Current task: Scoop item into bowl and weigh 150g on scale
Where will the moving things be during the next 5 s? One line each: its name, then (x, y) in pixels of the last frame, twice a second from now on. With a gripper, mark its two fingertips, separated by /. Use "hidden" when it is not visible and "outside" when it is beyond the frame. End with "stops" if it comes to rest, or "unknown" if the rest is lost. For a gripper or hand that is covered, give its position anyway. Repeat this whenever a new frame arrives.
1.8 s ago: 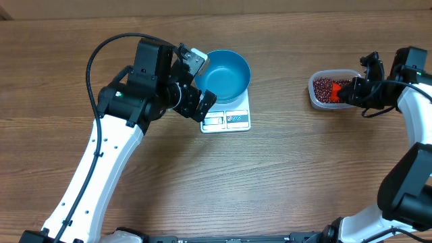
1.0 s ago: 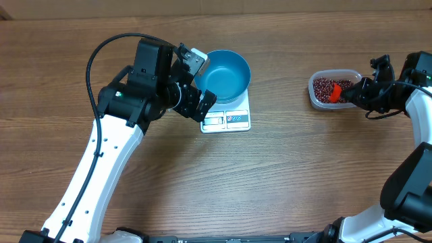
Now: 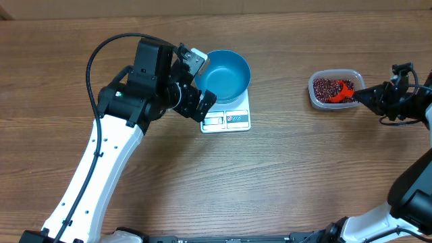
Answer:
red measuring scoop: (340, 92) (339, 88) (345, 83) (342, 76) (312, 70) (264, 67) (233, 63) (233, 65) (233, 69) (232, 74) (231, 67)
robot's right gripper: (355, 95)/(355, 96) (355, 94)/(355, 94) (366, 91)/(366, 91) (366, 86)/(366, 86) (333, 81)/(333, 81) (281, 70)/(281, 70) (257, 66)/(257, 66) (256, 67)/(256, 67) (251, 75)/(251, 75) (247, 77)/(247, 77) (248, 70)/(248, 70)

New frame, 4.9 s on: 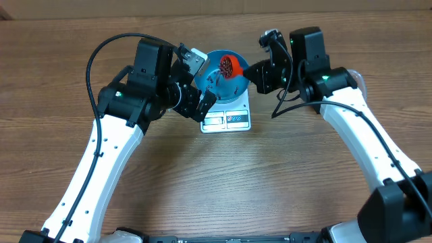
red measuring scoop: (231, 67) (232, 66) (233, 65) (234, 66) (233, 68) (229, 67) (228, 68) (229, 70) (241, 63) (316, 62) hidden
robot's right gripper: (248, 71)/(248, 71) (248, 72)/(248, 72) (248, 72)/(248, 72) (250, 72)/(250, 72) (242, 77)/(242, 77) (242, 76)/(242, 76) (240, 78)/(240, 78) (239, 78)/(239, 78) (250, 73)/(250, 73) (332, 67)/(332, 67) (350, 89)/(350, 89)

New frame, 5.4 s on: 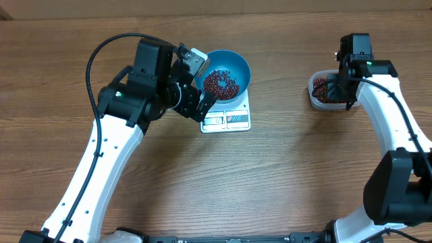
red measuring scoop: hidden hidden hidden hidden (330, 92) (332, 94) (333, 95) (335, 94) (338, 93) (338, 91) (336, 83)
robot's right gripper: (343, 93)/(343, 93) (325, 91)/(325, 91) (334, 90)/(334, 90) (338, 93)/(338, 93) (337, 94)/(337, 94) (342, 100)/(342, 100) (343, 100)/(343, 100) (348, 99)/(348, 100) (356, 99)/(356, 99) (357, 98)/(357, 98) (357, 93)/(357, 93)

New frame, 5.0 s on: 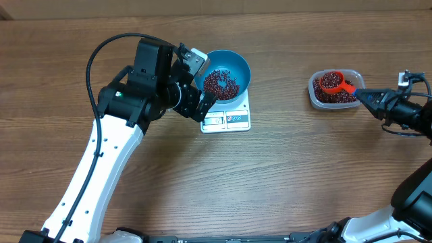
red measuring scoop: (336, 83) (300, 72) (273, 66) (252, 64) (232, 61) (238, 63) (235, 68) (229, 65) (227, 67) (227, 68) (265, 56)
robot's right gripper: (357, 93)/(357, 93) (327, 86)/(327, 86) (274, 65)/(274, 65) (254, 69)/(254, 69) (248, 64)/(248, 64) (251, 67)/(251, 67) (245, 72)/(245, 72) (237, 76)/(237, 76) (235, 77)/(235, 77) (235, 78)/(235, 78) (273, 63)/(273, 63)

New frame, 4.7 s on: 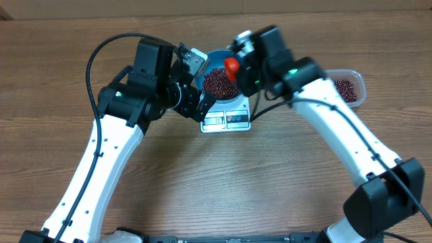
red measuring scoop: (232, 68) (286, 48) (358, 72) (348, 90) (343, 98) (337, 96) (327, 90) (326, 91) (327, 92) stops
robot's right gripper: (242, 75)/(242, 75) (311, 55)/(311, 55) (370, 78)/(370, 78) (349, 89)/(349, 89) (342, 93)/(343, 92) (327, 92)/(327, 92) (331, 92)/(331, 92) (332, 96)/(332, 96) (333, 96)/(333, 96) (337, 98)/(337, 98) (337, 100)/(337, 100)

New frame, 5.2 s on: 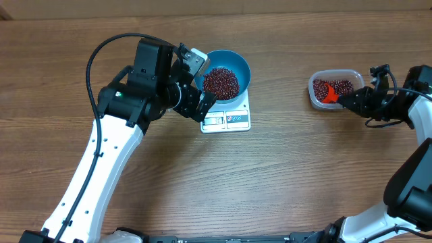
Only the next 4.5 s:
red measuring scoop: (330, 94) (332, 93) (332, 92) (340, 90) (341, 86) (338, 80) (299, 77) (257, 71) (234, 69) (230, 70)
robot's right gripper: (340, 101)/(340, 101) (342, 100)/(342, 100) (346, 100)/(346, 100) (360, 99)/(360, 99) (359, 96)/(359, 96) (358, 92)/(358, 92) (322, 87)/(322, 87) (279, 74)/(279, 74) (249, 74)/(249, 74) (249, 71)/(249, 71)

